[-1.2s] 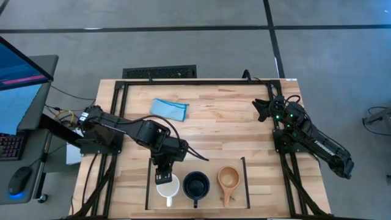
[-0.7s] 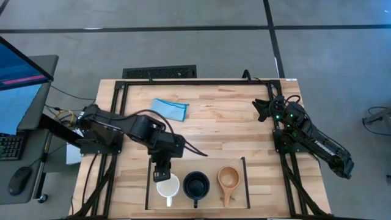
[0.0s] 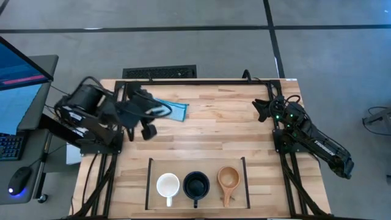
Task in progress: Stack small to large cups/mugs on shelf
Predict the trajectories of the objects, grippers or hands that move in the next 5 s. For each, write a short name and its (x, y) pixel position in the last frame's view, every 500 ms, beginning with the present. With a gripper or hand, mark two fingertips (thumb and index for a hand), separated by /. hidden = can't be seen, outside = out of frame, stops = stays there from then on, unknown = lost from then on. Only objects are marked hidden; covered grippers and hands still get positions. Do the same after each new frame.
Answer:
robot's left gripper: (161, 107)/(163, 111) (141, 86)/(144, 90) (137, 94)/(139, 97) (138, 98)/(140, 101) (130, 100)/(130, 100) (141, 116)/(141, 116) (149, 103)/(149, 103) (146, 90)/(146, 90) (137, 85)/(137, 85) (131, 90)/(131, 90) (138, 94)/(138, 94)
robot's right gripper: (252, 102)/(255, 99) (252, 101)/(254, 97) (253, 100)/(255, 96) (255, 97)/(257, 93) (255, 97)/(257, 93) (258, 95)/(260, 91) (258, 94)/(260, 90) (259, 92)/(262, 88) (260, 90)/(263, 87) (259, 91)/(263, 88) (256, 95)/(259, 91)

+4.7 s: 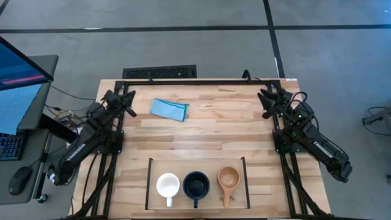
human hand: outside outside outside outside outside outside outside outside outside (0, 184)/(7, 177) (5, 183)/(15, 173)
robot's left gripper: (135, 91)/(135, 91) (138, 96)/(138, 96) (139, 97)/(139, 97) (141, 99)/(141, 99) (145, 104)/(145, 104) (148, 107)/(148, 107) (150, 111)/(150, 111) stops
robot's right gripper: (258, 93)/(261, 89) (255, 96)/(259, 92) (251, 101)/(255, 97) stops

